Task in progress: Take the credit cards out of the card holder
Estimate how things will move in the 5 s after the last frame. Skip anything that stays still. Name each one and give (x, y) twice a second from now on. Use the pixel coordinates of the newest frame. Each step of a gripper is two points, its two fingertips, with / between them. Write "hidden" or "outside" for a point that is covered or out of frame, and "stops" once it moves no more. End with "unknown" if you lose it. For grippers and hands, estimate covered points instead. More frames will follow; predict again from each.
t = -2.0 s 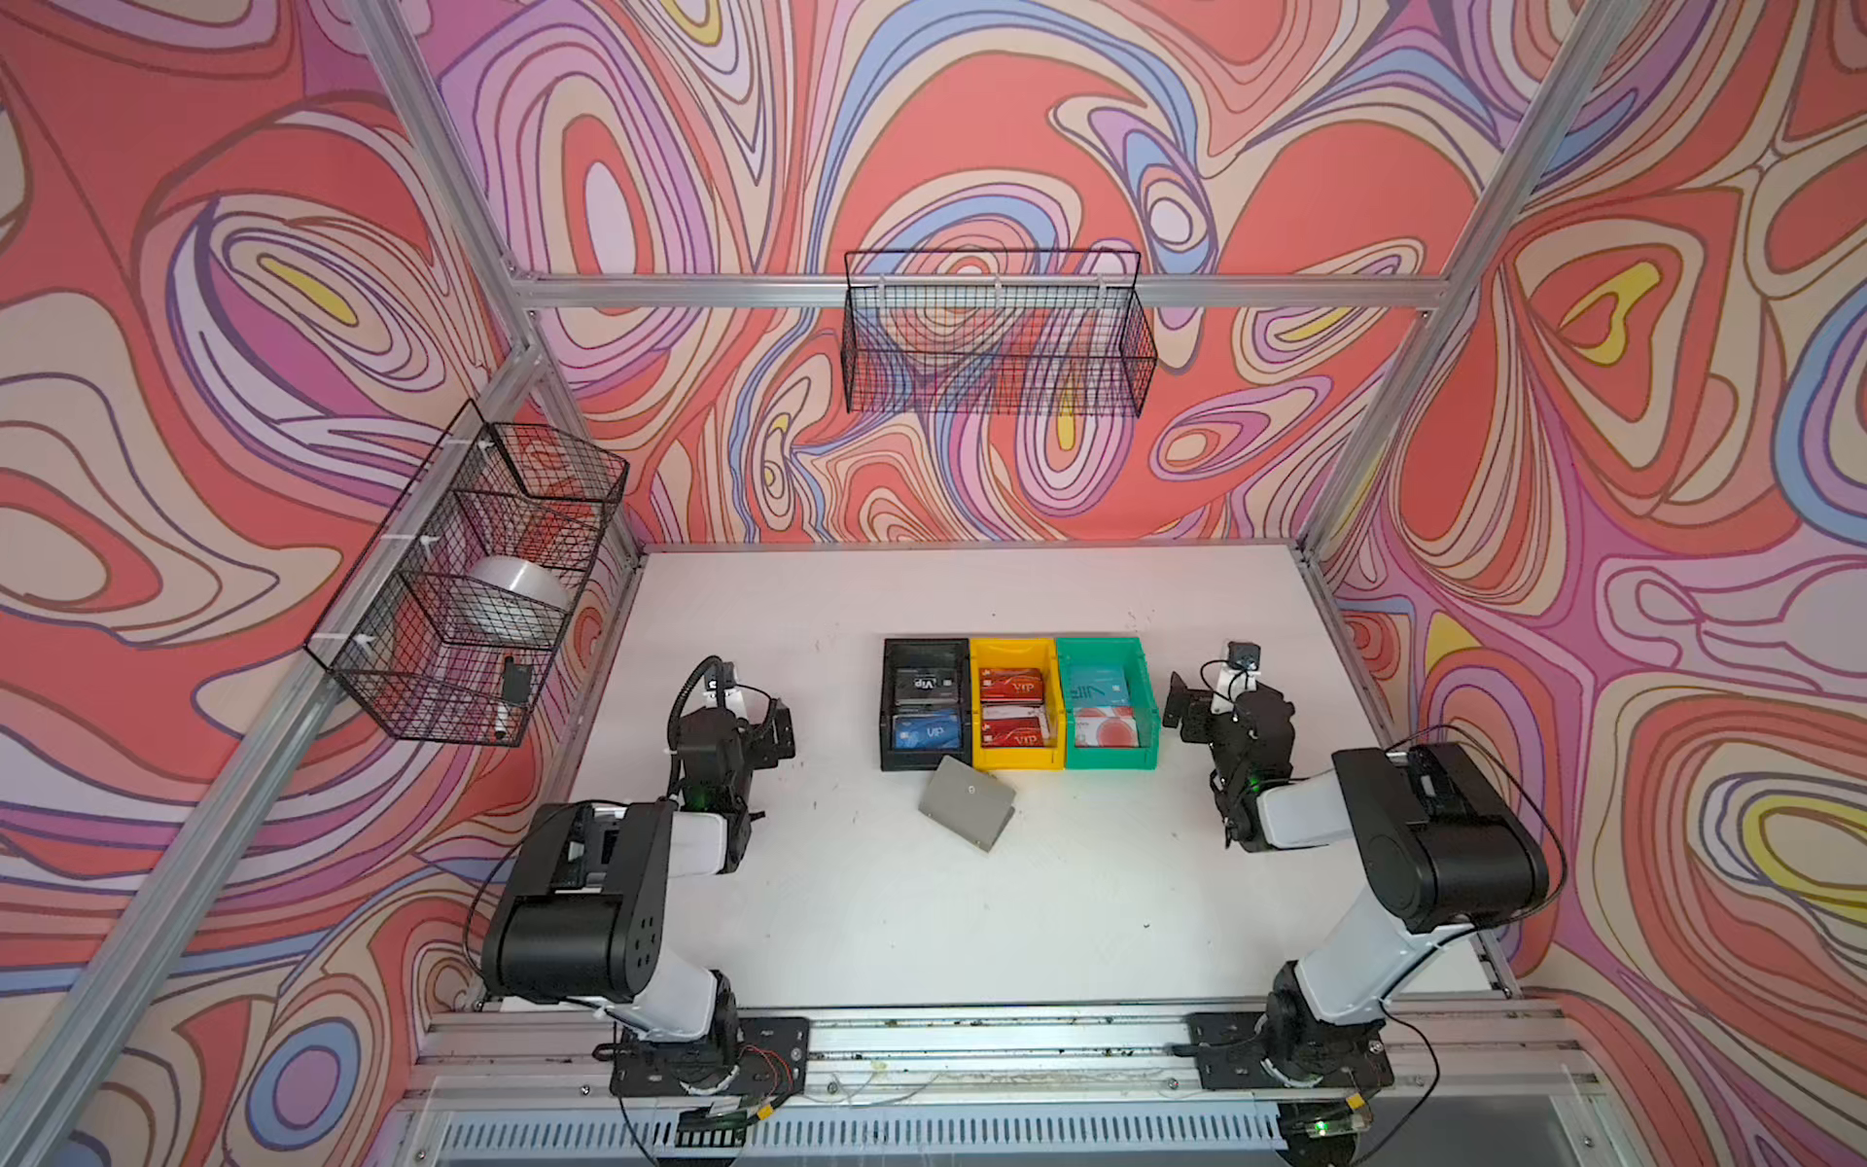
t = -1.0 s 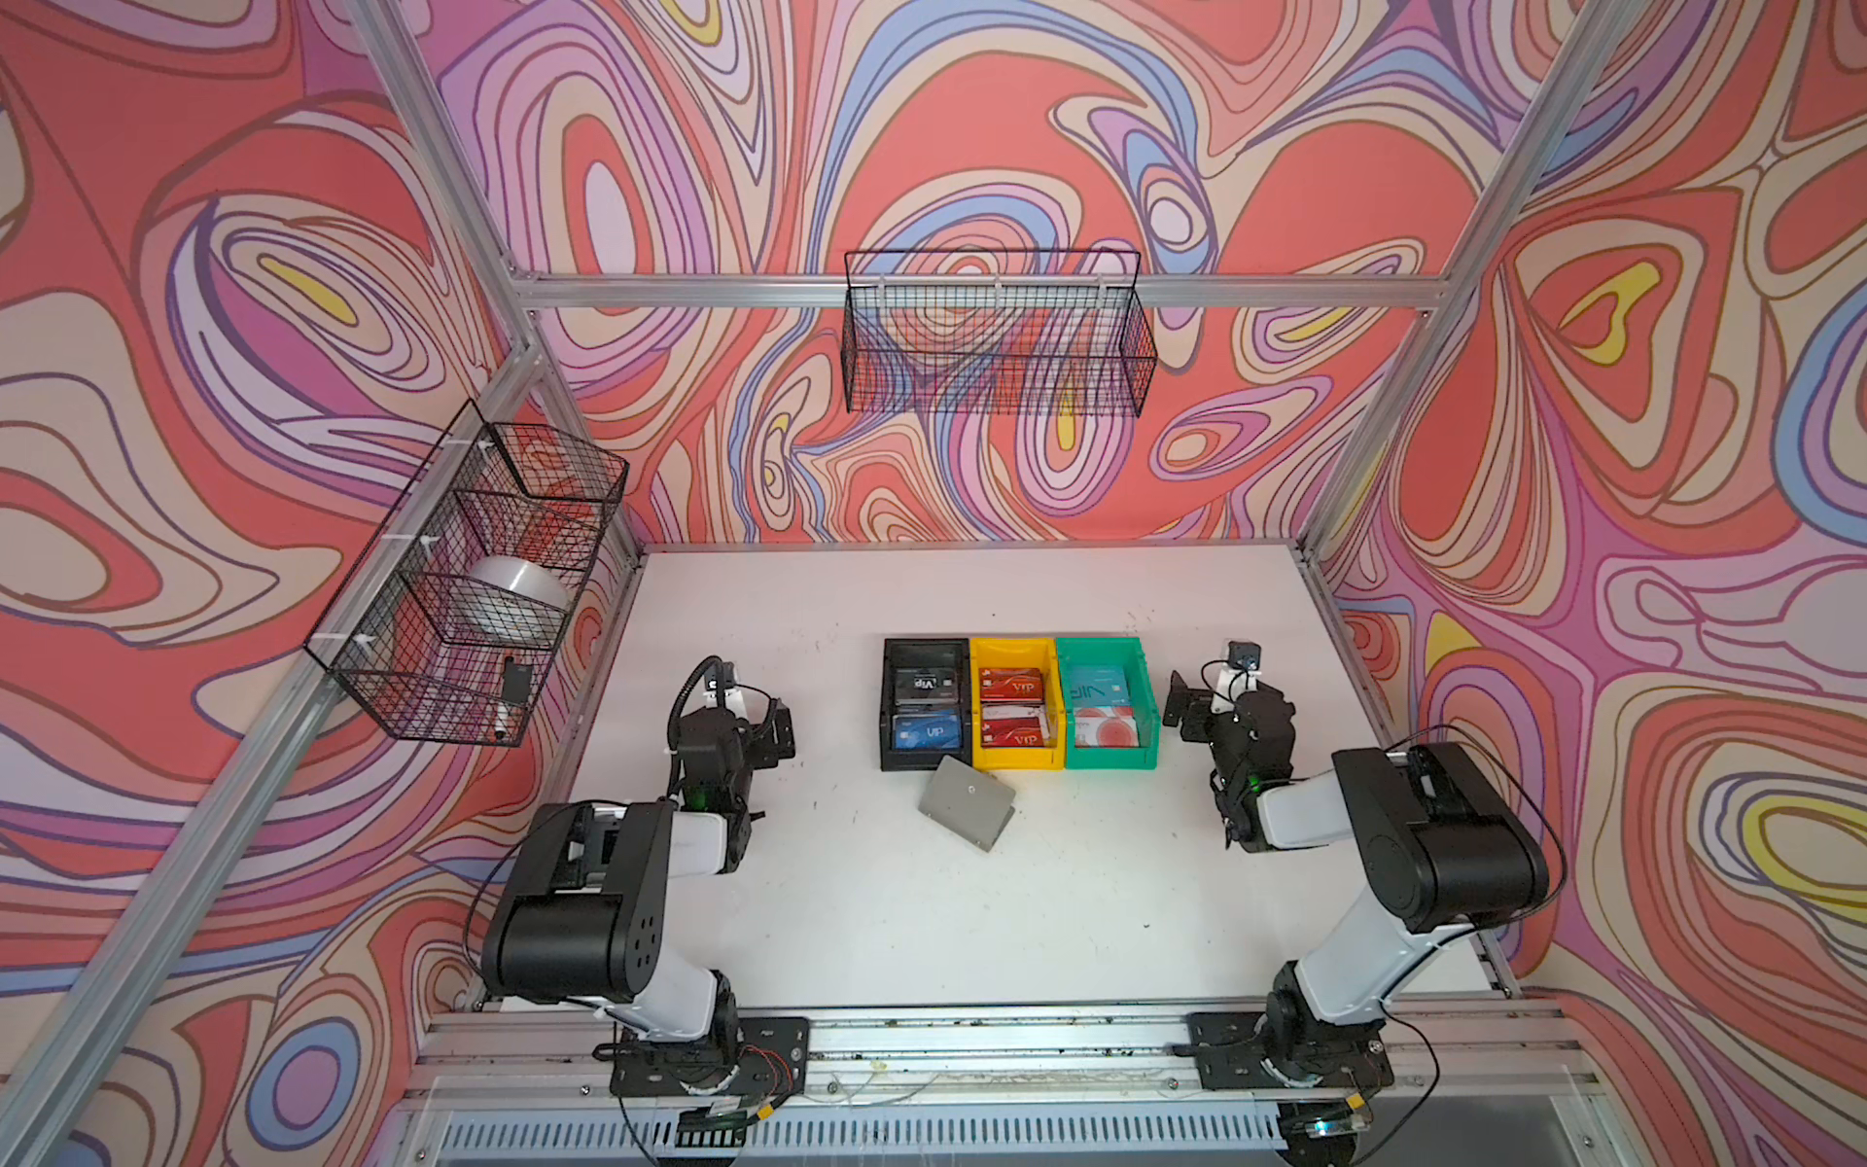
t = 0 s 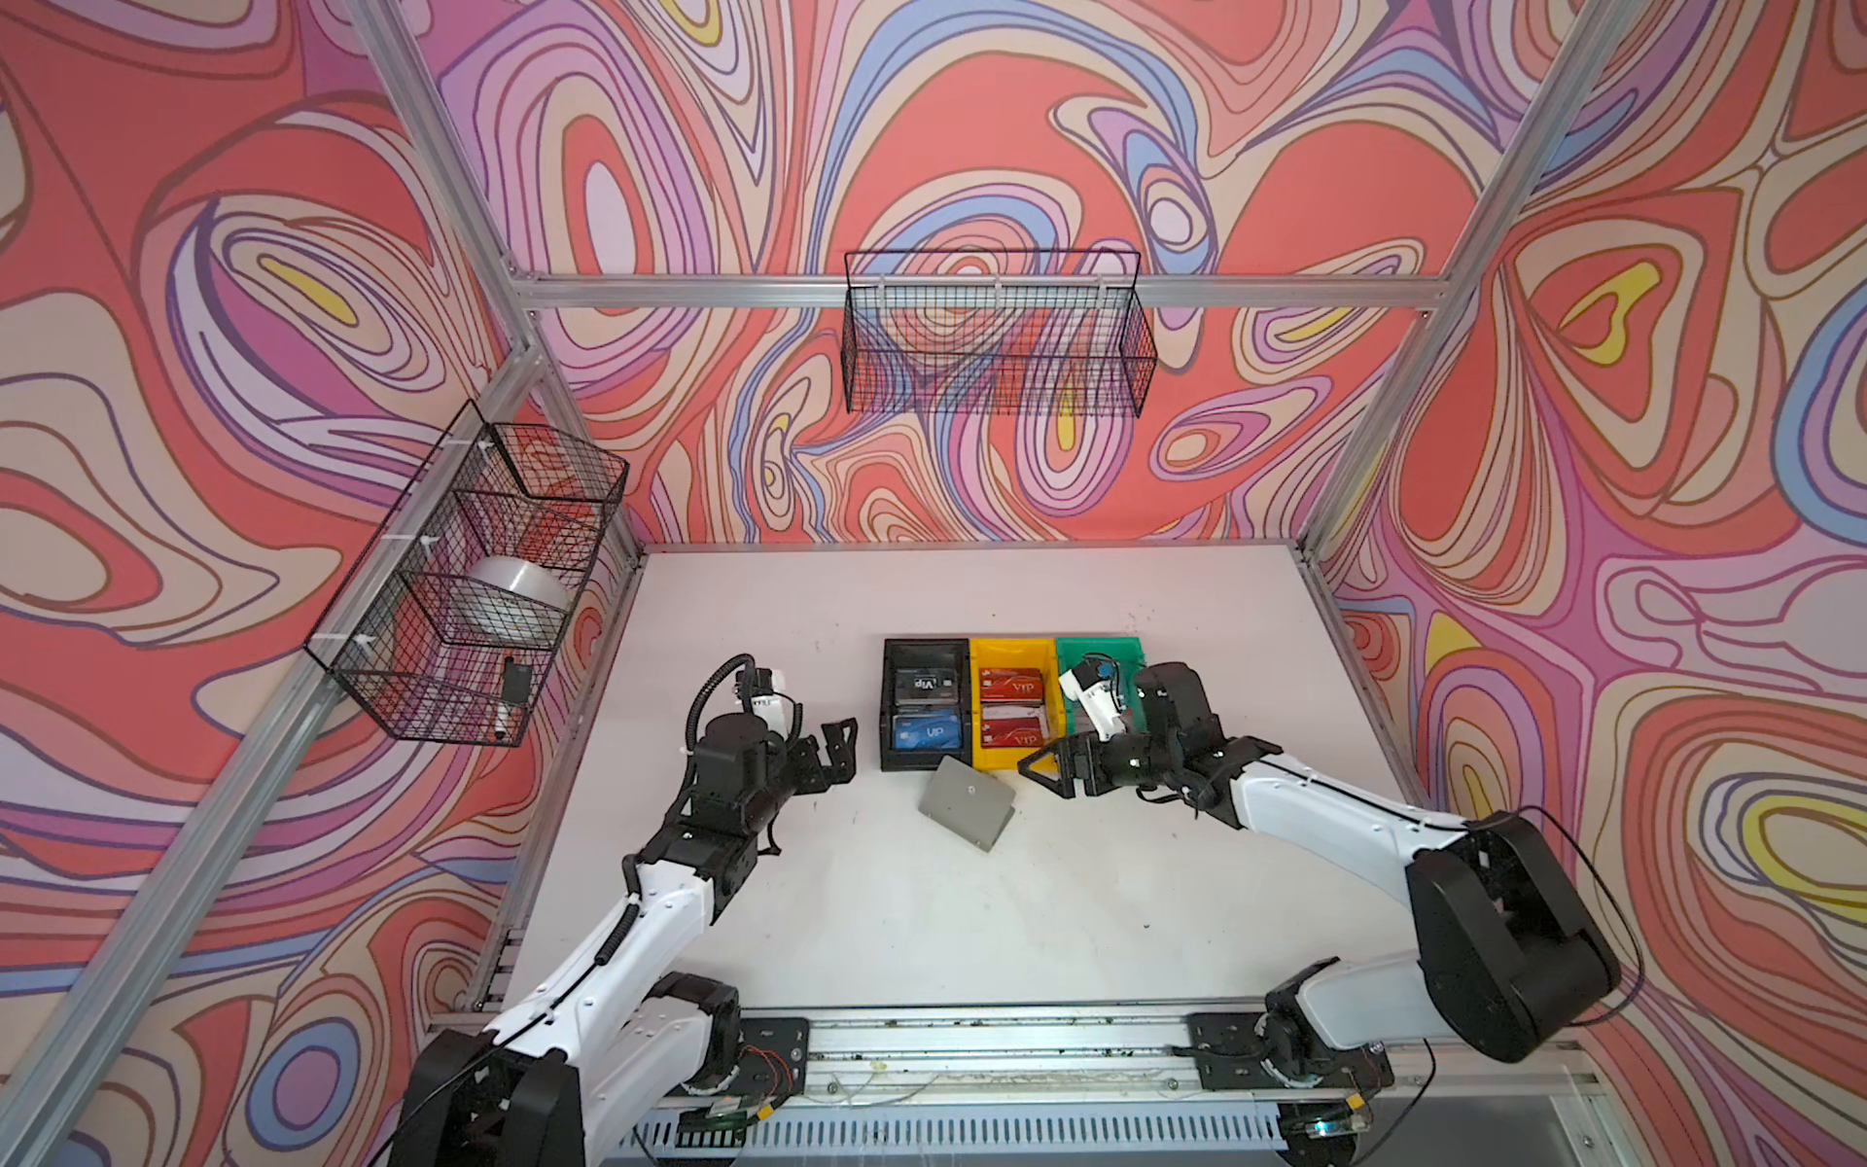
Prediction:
grey card holder: (966, 802) (966, 802) (955, 804) (947, 806) (941, 817) (929, 844) stops
robot's left gripper: (790, 732)/(853, 723) (813, 782)/(869, 762) (813, 781)/(870, 760) (804, 792)/(864, 765) (786, 797)/(842, 761) (826, 843)/(856, 810) (840, 862)/(869, 828) (863, 873)/(894, 840) (877, 861)/(904, 832) (887, 855)/(888, 855) (876, 850)/(877, 849)
robot's right gripper: (1020, 767)/(1054, 758) (995, 794)/(1024, 794) (972, 803)/(997, 802) (946, 793)/(965, 788) (916, 840)/(933, 833) (922, 860)/(940, 856) (917, 854)/(935, 852) (915, 852)/(934, 850) (915, 850)/(934, 847) (921, 846)/(942, 843) (928, 785)/(949, 780)

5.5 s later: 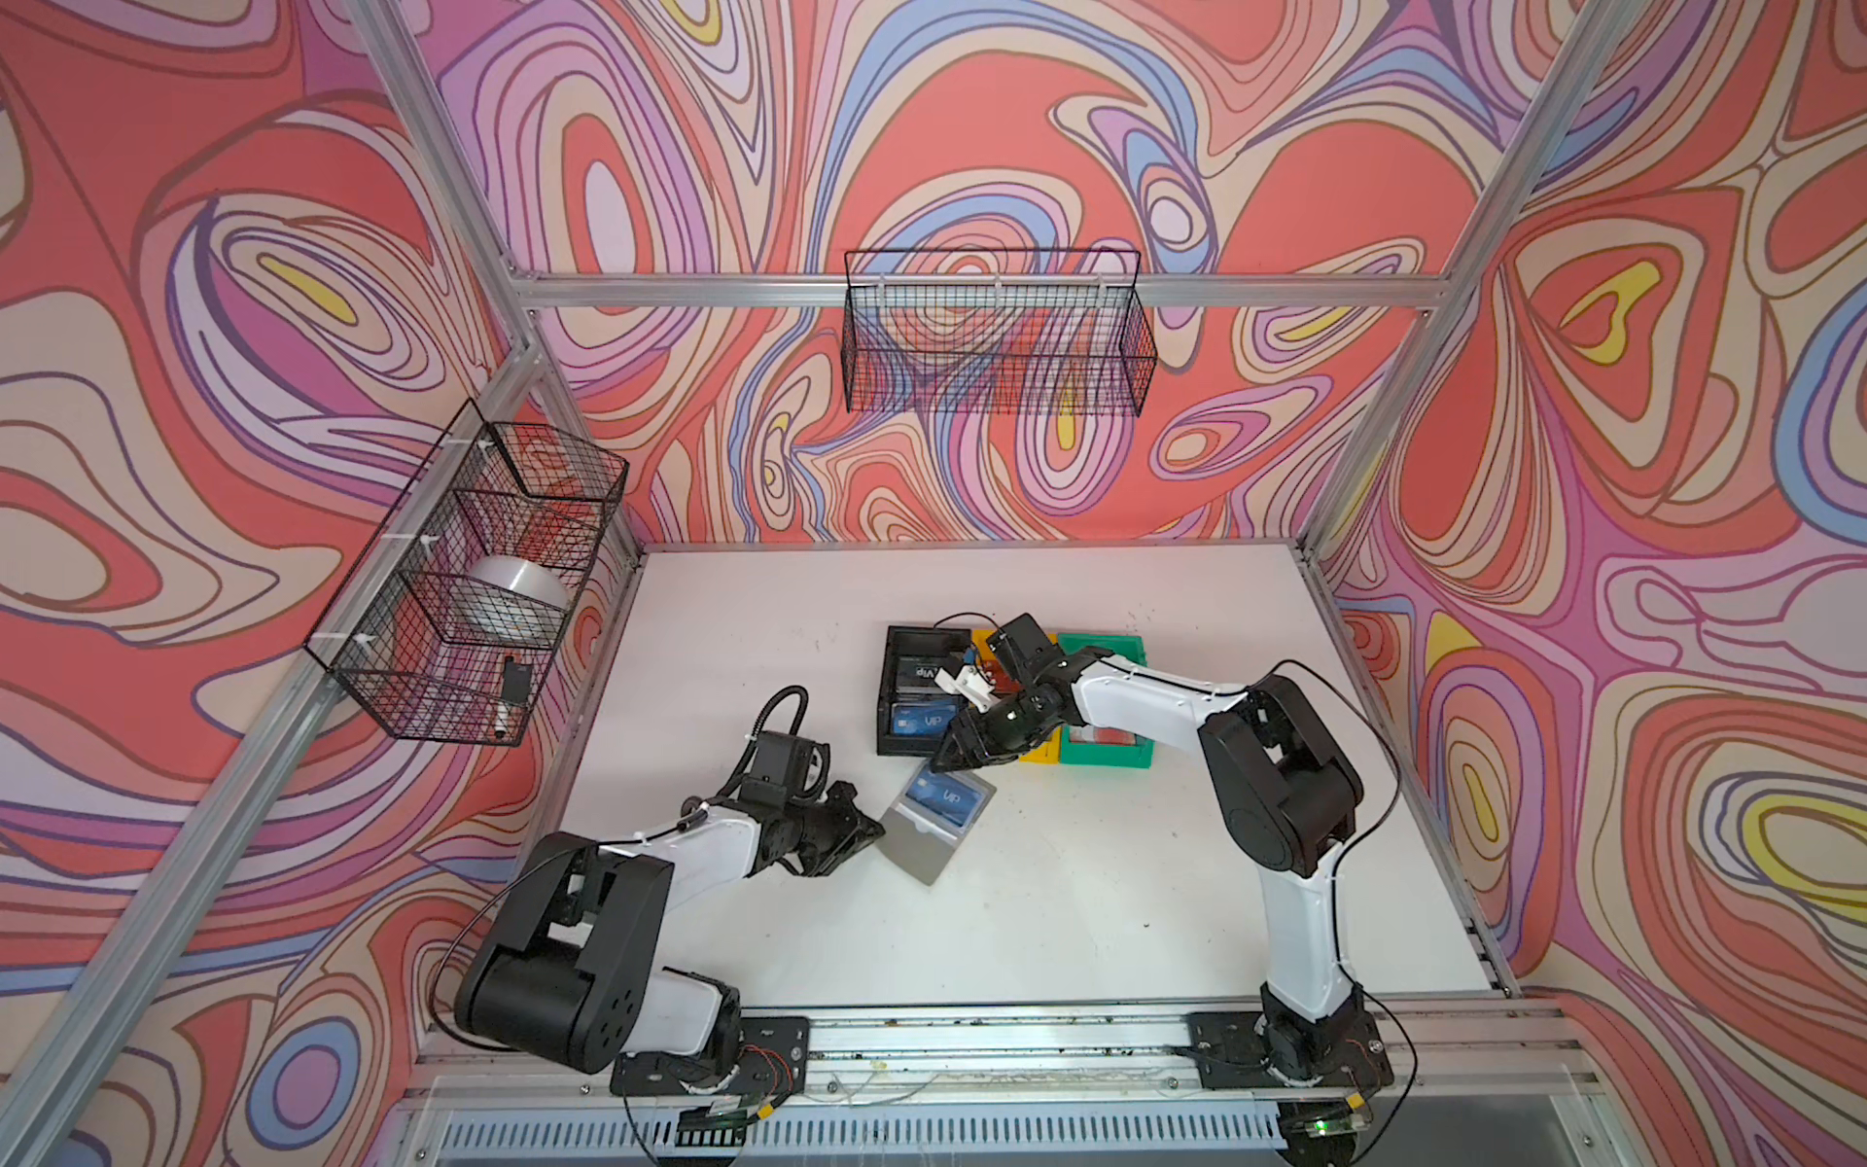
robot's left gripper: (880, 832)/(881, 832) (883, 814)/(884, 813) (870, 835)/(872, 833) (858, 796)/(874, 784) (872, 849)/(876, 844) (881, 838)/(885, 833) (888, 841)/(891, 836) (902, 830)/(906, 825) (917, 820)/(920, 816) stops
robot's right gripper: (933, 766)/(955, 763) (942, 744)/(963, 742) (935, 779)/(956, 772) (929, 787)/(949, 779) (935, 786)/(952, 779) (942, 793)/(955, 786) (947, 805)/(959, 800) (952, 810)/(963, 805) (955, 811)/(965, 807) (957, 808)/(966, 804) (958, 777)/(966, 773)

